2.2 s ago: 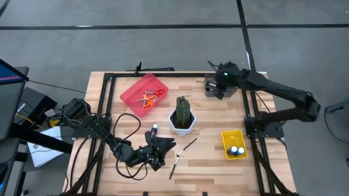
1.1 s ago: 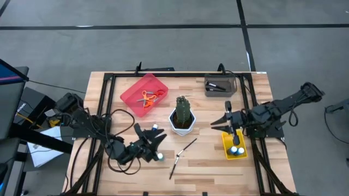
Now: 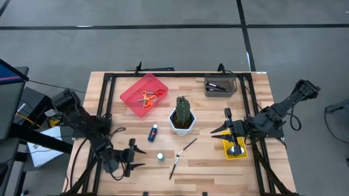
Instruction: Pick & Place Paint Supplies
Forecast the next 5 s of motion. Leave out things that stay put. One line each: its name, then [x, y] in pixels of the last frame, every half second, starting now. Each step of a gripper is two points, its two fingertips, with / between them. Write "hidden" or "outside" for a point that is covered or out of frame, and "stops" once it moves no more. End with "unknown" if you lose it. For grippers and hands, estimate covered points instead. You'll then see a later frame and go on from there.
teal paint bottle with white cap: [160, 157] [160, 157] [160, 157] [160, 157] [160, 157] [164, 154] [169, 153] [172, 153] [176, 151] stops
robot's left gripper: [147, 154]/[145, 164] [155, 153]/[155, 162] [160, 154]/[159, 163] [162, 155]/[161, 163] [162, 156]/[161, 161] [165, 155]/[164, 160] [169, 153]/[168, 159] [176, 148]/[176, 154] stops
robot's right gripper: [211, 137]/[211, 134] [211, 137]/[210, 134] [211, 137]/[210, 134] [211, 137]/[211, 134] [211, 137]/[211, 134] [208, 140]/[208, 137] [200, 146]/[199, 143] [192, 153]/[190, 147] [180, 152]/[179, 140] [179, 154]/[177, 142] [178, 155]/[176, 143]

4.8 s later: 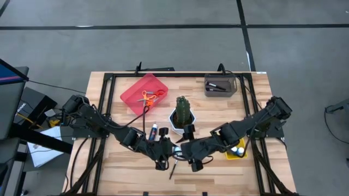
teal paint bottle with white cap: [177, 151] [178, 151] [177, 151] [178, 154] [188, 157] [209, 154] [222, 142] [230, 135] [232, 136] [235, 138] [236, 140]
robot's left gripper: [178, 147]/[177, 153] [179, 147]/[178, 153] [179, 147]/[179, 153] [179, 147]/[179, 154] [170, 150]/[168, 160] [166, 158]/[163, 168] [163, 149]/[161, 159] [158, 143]/[156, 153] stops
robot's right gripper: [179, 155]/[176, 143] [178, 155]/[175, 142] [178, 155]/[176, 147] [177, 156]/[176, 151] [185, 159]/[184, 154] [206, 155]/[207, 150] [225, 137]/[227, 133] [230, 133]/[232, 130] [232, 135]/[234, 132] [234, 137]/[236, 134] [235, 139]/[237, 136]

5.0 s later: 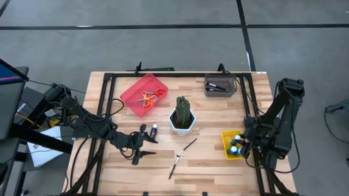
robot's right gripper: [235, 139]/[237, 136] [237, 142]/[238, 138] [237, 142]/[239, 139] [237, 143]/[239, 139] [236, 144]/[240, 137] [236, 143]/[239, 136] [234, 140]/[237, 133] [229, 136]/[231, 127] [226, 139]/[230, 129] [223, 157]/[223, 148] [219, 151]/[220, 142]

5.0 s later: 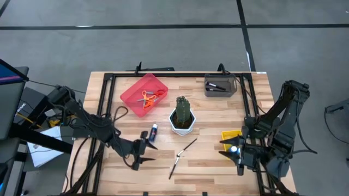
robot's left gripper: [158, 150]/[155, 159] [164, 156]/[162, 165] [167, 162]/[166, 169] [168, 180]/[167, 190] [169, 171]/[171, 180] [170, 163]/[170, 169] [174, 156]/[175, 160] [175, 155]/[176, 159] [177, 154]/[179, 158] stops

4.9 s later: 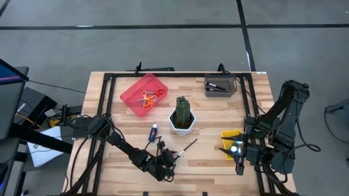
long thin paintbrush: [187, 147] [187, 147] [187, 147] [187, 147] [187, 147] [188, 148] [189, 150] [191, 152] [190, 152] [188, 154] [192, 158]
robot's left gripper: [177, 153]/[179, 157] [178, 153]/[179, 157] [178, 153]/[179, 157] [177, 152]/[178, 156] [177, 153]/[178, 157] [179, 155]/[180, 159] [178, 155]/[178, 157] [178, 156]/[178, 156] [178, 157]/[178, 157] [176, 157]/[176, 157] [178, 160]/[178, 160]

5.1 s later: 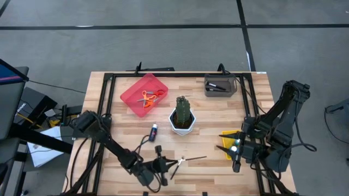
robot's left gripper: [178, 161]/[178, 161] [175, 158]/[175, 158] [178, 158]/[178, 158] [178, 157]/[178, 157] [179, 155]/[179, 155] [178, 159]/[178, 159] [178, 159]/[178, 159] [178, 159]/[178, 159] [179, 158]/[179, 159] [177, 155]/[177, 158] [172, 156]/[172, 162]
robot's right gripper: [217, 146]/[219, 136] [207, 156]/[207, 147] [193, 165]/[192, 156] [184, 163]/[183, 155] [185, 160]/[184, 152] [185, 160]/[184, 152] [185, 160]/[184, 152] [185, 158]/[185, 153] [185, 156]/[185, 155] stops

